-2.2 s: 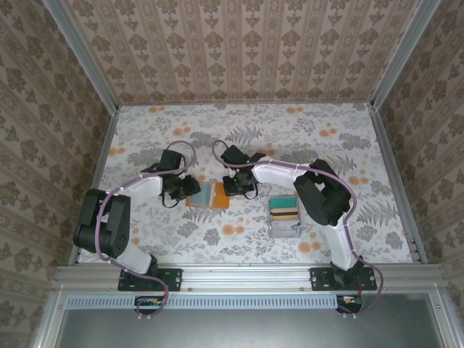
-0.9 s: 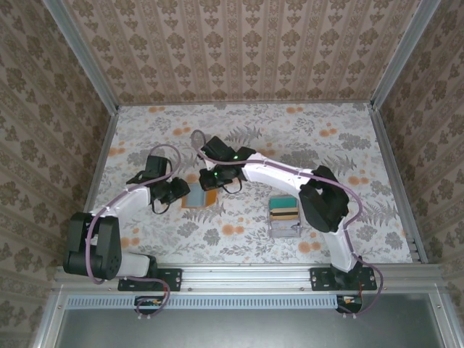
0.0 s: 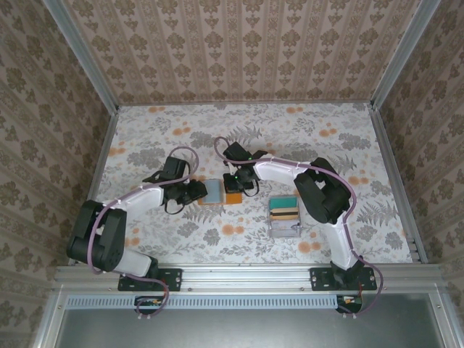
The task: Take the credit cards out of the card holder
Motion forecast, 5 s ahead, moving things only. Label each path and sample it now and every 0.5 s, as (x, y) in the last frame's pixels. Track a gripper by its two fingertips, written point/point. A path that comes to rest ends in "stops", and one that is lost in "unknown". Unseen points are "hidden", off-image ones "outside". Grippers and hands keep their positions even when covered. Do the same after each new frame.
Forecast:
orange card holder: (220, 191) (219, 191) (220, 191) (222, 191) (223, 192) (223, 192) (223, 192) (227, 191) stops
robot's left gripper: (199, 196)/(205, 193) (200, 192)/(206, 190) (202, 194)/(208, 191) (206, 194)/(213, 191) (212, 195)/(222, 191) (204, 194)/(214, 190) (207, 195)/(217, 190) (216, 193)/(225, 189) stops
robot's right gripper: (229, 191)/(229, 191) (229, 186)/(230, 186) (234, 191)/(234, 191) (234, 192)/(235, 192) (235, 193)/(236, 193) (235, 193)/(235, 193) (235, 193)/(235, 193) (235, 193)/(236, 193) (241, 183)/(244, 183) (248, 183)/(253, 183) (251, 187)/(252, 187)

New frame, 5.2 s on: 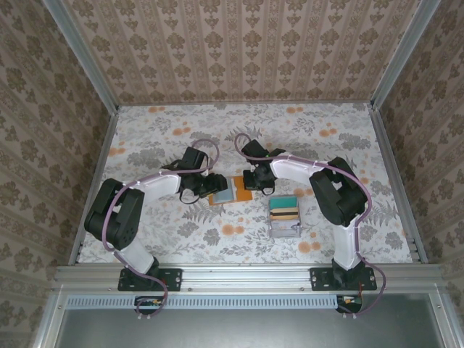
robot's left gripper: (216, 192)/(226, 188) (208, 188)/(218, 184) (213, 191)/(223, 188) (216, 192)/(226, 189) (217, 191)/(232, 187) (218, 191)/(235, 186) (217, 185)/(231, 182) (212, 192)/(213, 192) stops
robot's right gripper: (250, 188)/(251, 188) (249, 188)/(250, 188) (249, 188)/(250, 188) (249, 188)/(250, 188) (249, 188)/(250, 188) (248, 189)/(251, 189) (248, 179)/(254, 179) (231, 182)/(235, 183) (228, 187)/(232, 188) stops

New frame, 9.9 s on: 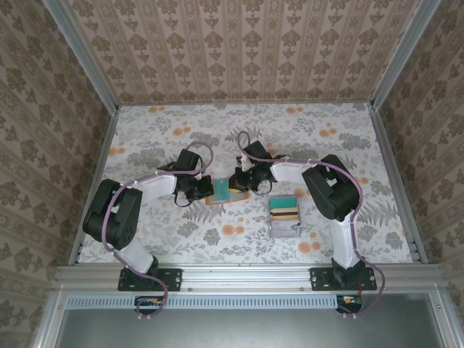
teal credit card: (222, 190) (224, 189) (223, 190) (231, 184) (242, 177) (257, 188) (271, 199) (280, 205) (279, 205) (282, 203) (283, 202)
robot's left gripper: (212, 194)/(212, 194) (212, 194)/(212, 194) (212, 194)/(212, 194) (212, 194)/(212, 194) (210, 192)/(211, 192) (195, 173)/(214, 166) (191, 168)/(210, 160) (189, 169)/(208, 161) (189, 170)/(208, 163) (188, 171)/(207, 163) (193, 176)/(205, 170)
robot's right gripper: (229, 188)/(229, 188) (227, 188)/(231, 189) (227, 188)/(228, 188) (238, 185)/(239, 185) (246, 176)/(246, 176) (264, 174)/(265, 174) (282, 198)/(282, 197) (286, 203)/(286, 202) (283, 203)/(283, 201) (281, 196)/(282, 189) (245, 168)/(246, 168)

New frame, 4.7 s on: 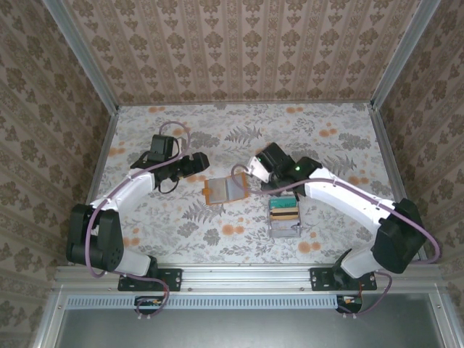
robot's left gripper: (188, 171)/(206, 164) (199, 181)/(205, 178) (208, 191)/(210, 190) (208, 197)/(211, 196) (209, 198)/(212, 197) (210, 196)/(218, 193) (214, 196)/(224, 193) (209, 194)/(220, 191) stops
robot's right gripper: (268, 182)/(271, 177) (241, 174)/(242, 174) (246, 183)/(247, 183) (248, 187)/(248, 187) (248, 190)/(249, 190) stops

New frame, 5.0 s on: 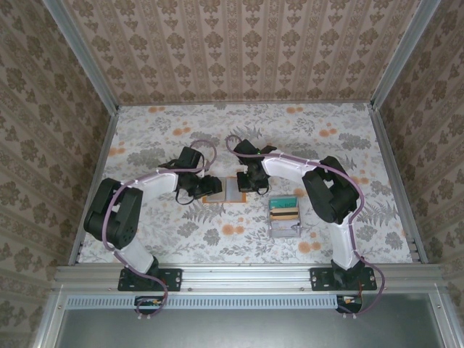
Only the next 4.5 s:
gold credit card: hidden (217, 190) (220, 189) (219, 189) (218, 189) (218, 189) (218, 189) (218, 189) (224, 189) (232, 189)
robot's left gripper: (210, 194)/(220, 191) (215, 194)/(225, 191) (216, 190)/(229, 186) (221, 186)/(230, 184) (211, 185)/(212, 185) (210, 190)/(211, 190) stops
robot's right gripper: (246, 191)/(246, 191) (246, 191)/(246, 191) (246, 191)/(246, 191) (247, 189)/(248, 189) (236, 180)/(239, 180) (226, 184)/(229, 185) (224, 188)/(227, 189) (224, 189)/(225, 189) (232, 187)/(233, 188) (240, 189)/(240, 189)

